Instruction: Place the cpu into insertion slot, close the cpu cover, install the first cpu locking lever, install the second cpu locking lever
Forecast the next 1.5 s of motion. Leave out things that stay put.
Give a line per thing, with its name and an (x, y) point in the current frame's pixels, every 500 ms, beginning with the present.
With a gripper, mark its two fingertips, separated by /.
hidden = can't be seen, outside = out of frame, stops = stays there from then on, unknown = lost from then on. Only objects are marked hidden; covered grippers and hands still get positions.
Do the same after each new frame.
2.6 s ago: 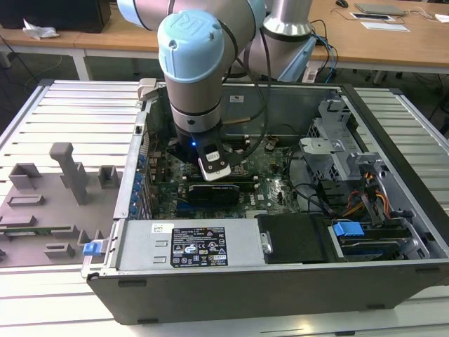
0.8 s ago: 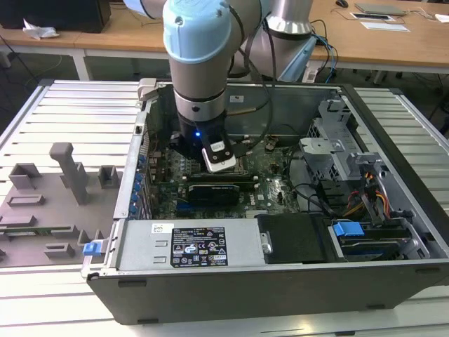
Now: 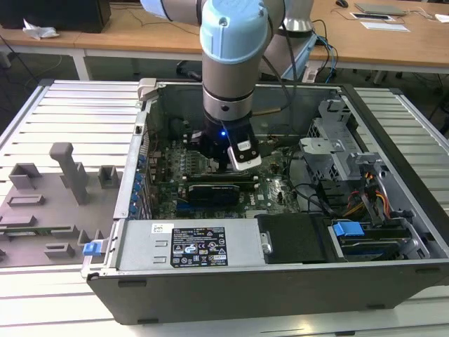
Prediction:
gripper: (224, 168)/(224, 168) (225, 163)/(225, 163) (225, 159)/(225, 159) (226, 154)/(225, 154)

